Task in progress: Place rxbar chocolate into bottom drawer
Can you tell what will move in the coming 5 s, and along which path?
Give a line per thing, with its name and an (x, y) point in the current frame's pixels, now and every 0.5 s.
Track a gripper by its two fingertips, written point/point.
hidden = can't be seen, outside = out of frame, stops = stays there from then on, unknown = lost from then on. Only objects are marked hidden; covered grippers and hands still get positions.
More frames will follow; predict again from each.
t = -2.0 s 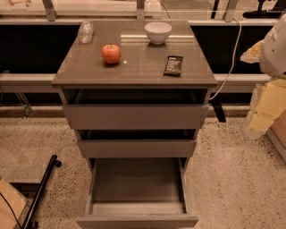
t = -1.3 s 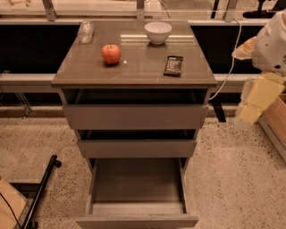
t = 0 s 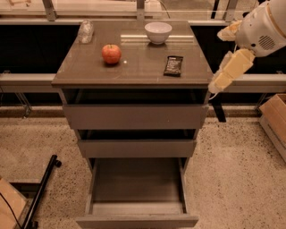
black rxbar chocolate bar: (173, 66) (173, 66) (173, 66) (173, 66) (173, 66) (173, 66) (173, 66) (173, 66) (172, 67) (167, 67) (161, 66)
robot gripper: (212, 89)/(218, 35) (197, 80)/(210, 30) (190, 75)/(208, 33) (183, 73)/(206, 36) (173, 74)/(198, 42) (165, 74)/(191, 48) (161, 75)/(186, 54) (160, 76)/(184, 56) (158, 74)/(180, 57) (159, 72)/(172, 59) (159, 70)/(167, 62)

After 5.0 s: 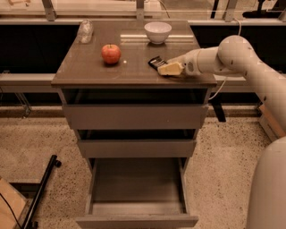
black rxbar chocolate bar: (161, 66) (159, 65) (161, 55) (162, 48) (155, 59) (155, 95) (152, 113) (150, 122) (151, 139) (149, 149) (145, 159)
robot gripper: (159, 70)/(167, 62) (158, 69)/(166, 59) (162, 59)/(169, 48) (165, 53)/(170, 40) (160, 65)/(163, 50) (160, 100)/(161, 85) (157, 117)/(158, 103) (154, 126)/(154, 113) (154, 144)/(155, 130) (151, 154)/(154, 141) (147, 163)/(150, 151)

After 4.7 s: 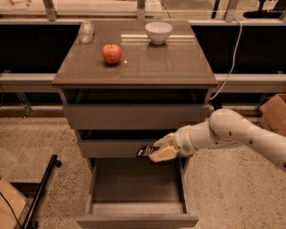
black rxbar chocolate bar: (149, 153) (143, 162) (138, 171) (135, 176) (133, 180) (134, 182) (135, 183) (136, 185) (137, 187) (137, 189) (139, 192)
robot gripper: (151, 157)/(154, 145) (145, 166)/(149, 154) (139, 175)/(143, 164) (137, 179)/(141, 169) (134, 184)/(138, 174) (135, 185)/(139, 176) (136, 186)/(140, 178) (138, 188)/(142, 180) (139, 189)/(143, 182) (138, 191)/(143, 184) (138, 191)/(144, 183)

